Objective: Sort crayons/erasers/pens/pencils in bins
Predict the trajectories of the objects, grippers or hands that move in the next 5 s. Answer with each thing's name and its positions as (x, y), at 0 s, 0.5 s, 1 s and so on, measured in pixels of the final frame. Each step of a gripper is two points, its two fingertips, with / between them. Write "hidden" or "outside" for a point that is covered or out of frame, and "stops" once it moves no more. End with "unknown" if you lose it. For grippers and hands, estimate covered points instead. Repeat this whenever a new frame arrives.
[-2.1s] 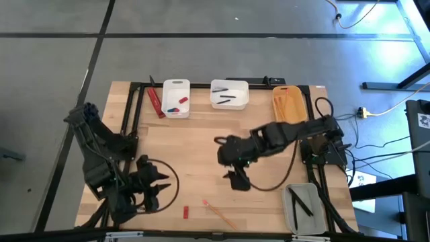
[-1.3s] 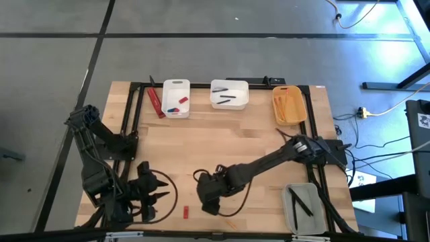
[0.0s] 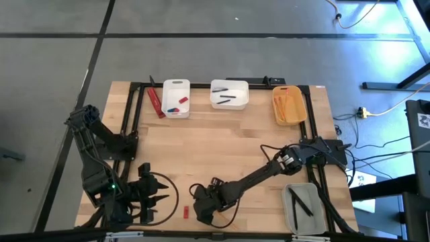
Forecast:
orange pencil: (220, 214) (220, 214) (220, 213) (221, 209) (226, 198) (238, 178) (250, 146) (261, 116) (277, 102) (287, 102) (287, 105)
robot's left gripper: (168, 188)/(169, 195) (168, 188)/(168, 195) (168, 188)/(168, 195) (168, 188)/(168, 195) (168, 187)/(169, 194) (175, 177)/(176, 184) (186, 157)/(188, 163) (198, 141)/(201, 147) (201, 132)/(204, 137) (205, 126)/(207, 131) (205, 121)/(207, 127)
robot's right gripper: (203, 205)/(207, 195) (205, 205)/(208, 197) (207, 202)/(207, 199) (207, 199)/(207, 198) (208, 190)/(209, 188) (212, 170)/(213, 168) (230, 135)/(231, 134) (244, 103)/(245, 102) (267, 80)/(269, 78) (270, 75)/(272, 74) (274, 79)/(275, 78)

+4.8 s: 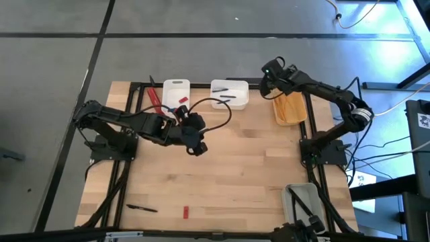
robot's left gripper: (205, 124)/(207, 129) (206, 121)/(209, 126) (211, 122)/(214, 128) (212, 123)/(214, 129) (208, 129)/(210, 135) (184, 158)/(187, 163) (166, 181)/(166, 188) (153, 201)/(153, 208) (145, 213)/(145, 219) (146, 208)/(146, 214) (147, 211)/(147, 217)
robot's right gripper: (275, 78)/(276, 77) (273, 84)/(275, 84) (274, 86)/(275, 86) (272, 87)/(277, 85) (269, 86)/(274, 82) (248, 118)/(249, 112) (249, 152)/(247, 145) (252, 163)/(248, 156) (249, 160)/(245, 152) (241, 160)/(237, 152) (241, 159)/(237, 152)

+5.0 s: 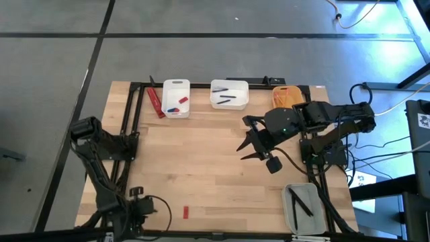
black pen: (142, 208) (142, 208) (142, 208) (142, 208) hidden hidden hidden (156, 204) (169, 191) (191, 169) (206, 158)
robot's left gripper: (147, 211)/(147, 217) (150, 208)/(149, 213) (149, 207)/(148, 213) (148, 207)/(148, 213) (147, 207)/(147, 212) (147, 209)/(147, 210) (150, 209)/(150, 209) (160, 207)/(160, 207) (175, 194)/(175, 195) (197, 169)/(197, 169) (216, 156)/(216, 156)
robot's right gripper: (241, 159)/(237, 152) (241, 159)/(237, 152) (241, 159)/(237, 152) (241, 159)/(237, 151) (242, 159)/(238, 152) (242, 159)/(238, 152) (242, 159)/(238, 152) (242, 159)/(238, 152) (242, 159)/(238, 152) (248, 159)/(244, 152) (250, 159)/(246, 152)

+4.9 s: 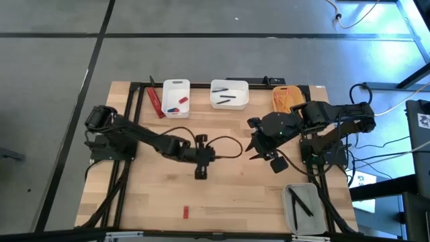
black pen: (205, 158) (210, 157) (211, 158) stops
robot's left gripper: (214, 158)/(214, 159) (217, 157)/(217, 157) (217, 157)/(217, 159) (217, 156)/(217, 158) (214, 155)/(215, 159) (195, 157)/(196, 161) (184, 159)/(185, 163) stops
robot's right gripper: (250, 159)/(246, 152) (250, 159)/(247, 152) (250, 159)/(247, 152) (250, 159)/(247, 152) (250, 159)/(247, 152) (240, 157)/(237, 150) (222, 153)/(220, 146) (213, 162)/(211, 156) (208, 164)/(207, 158) (210, 161)/(209, 155) (210, 162)/(210, 156)

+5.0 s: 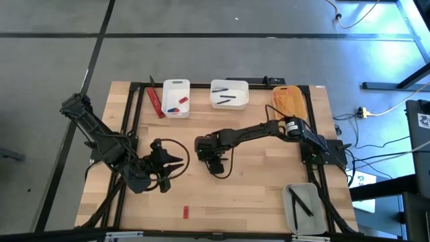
black pen: (214, 159) (213, 158) (213, 156) (213, 151) (213, 146) hidden hidden hidden hidden hidden hidden
robot's left gripper: (183, 161)/(184, 164) (183, 161)/(184, 164) (183, 161)/(184, 164) (183, 161)/(184, 164) (183, 161)/(184, 164) (183, 161)/(184, 165) (193, 160)/(193, 164) (204, 162)/(204, 166) (213, 165)/(212, 169) stops
robot's right gripper: (210, 162)/(210, 156) (210, 160)/(210, 159) (210, 160)/(210, 159) (211, 155)/(211, 154) (207, 146)/(207, 145) (224, 140)/(225, 138) (243, 143)/(243, 141) (274, 160)/(275, 159) (295, 183)/(297, 182) (305, 202)/(307, 201) (298, 203)/(300, 202)

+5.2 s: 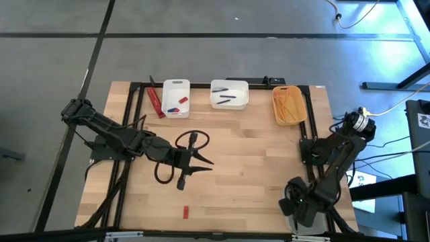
robot's left gripper: (213, 165)/(212, 169) (213, 165)/(212, 169) (213, 165)/(212, 169) (210, 163)/(209, 167) (194, 175)/(194, 179) (179, 191)/(180, 193) (181, 205)/(182, 207) (177, 201)/(180, 201) (177, 212)/(180, 213) (177, 199)/(180, 200) (182, 207)/(186, 208)
robot's right gripper: (295, 203)/(297, 203) (294, 200)/(296, 200) (293, 201)/(296, 200) (292, 206)/(296, 204) (277, 192)/(280, 190) (258, 187)/(259, 182) (243, 203)/(242, 197) (236, 194)/(234, 189) (232, 186)/(230, 181) stops

